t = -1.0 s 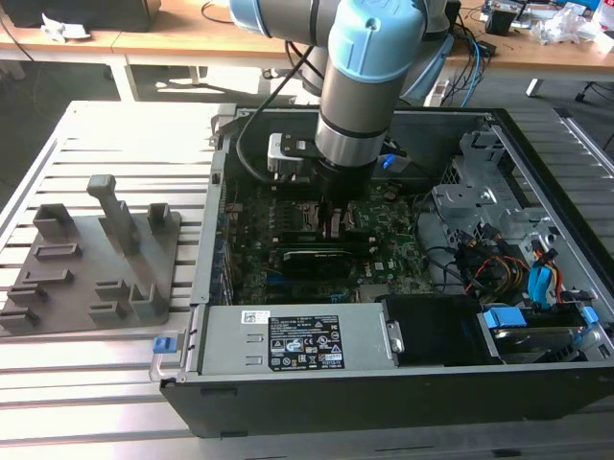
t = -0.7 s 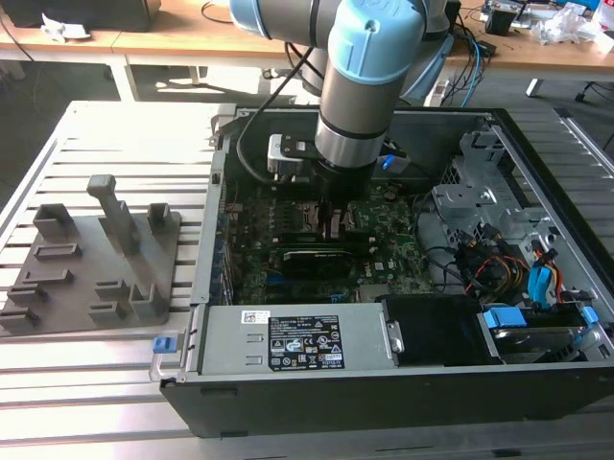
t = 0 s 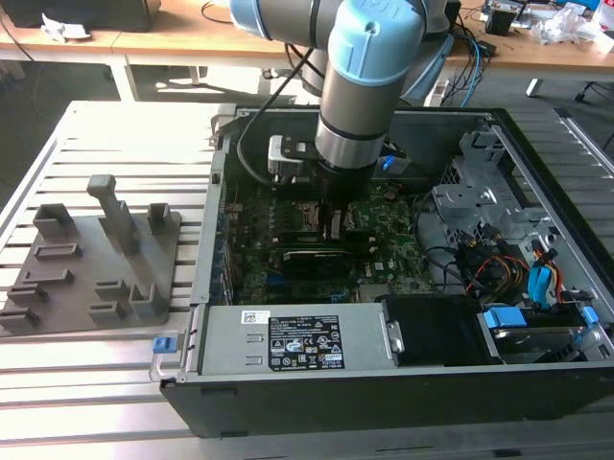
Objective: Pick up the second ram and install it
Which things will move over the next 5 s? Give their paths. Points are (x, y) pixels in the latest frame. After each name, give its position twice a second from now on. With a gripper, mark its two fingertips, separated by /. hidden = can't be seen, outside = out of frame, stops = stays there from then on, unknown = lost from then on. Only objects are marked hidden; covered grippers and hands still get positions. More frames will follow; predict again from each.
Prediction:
gripper: (310, 242)/(310, 252) (311, 229)/(311, 239) (313, 222)/(313, 222) (321, 222)/(321, 222) (325, 222)/(325, 222) (322, 222)/(322, 222) (322, 222)/(322, 222) (322, 222)/(322, 222) (326, 223)/(326, 223) (341, 228)/(341, 228) (350, 233)/(350, 233)

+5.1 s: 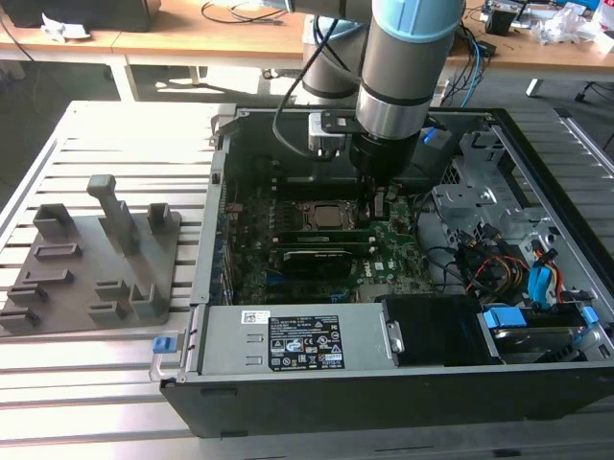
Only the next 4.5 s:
gripper: (351, 233)/(351, 233) (350, 238)/(350, 238) (351, 234)/(351, 235) (335, 234)/(335, 234) (303, 235)/(303, 235) (285, 238)/(285, 239) (284, 240)/(284, 240) (294, 237)/(294, 237) (319, 236)/(319, 237) (321, 224)/(321, 224)

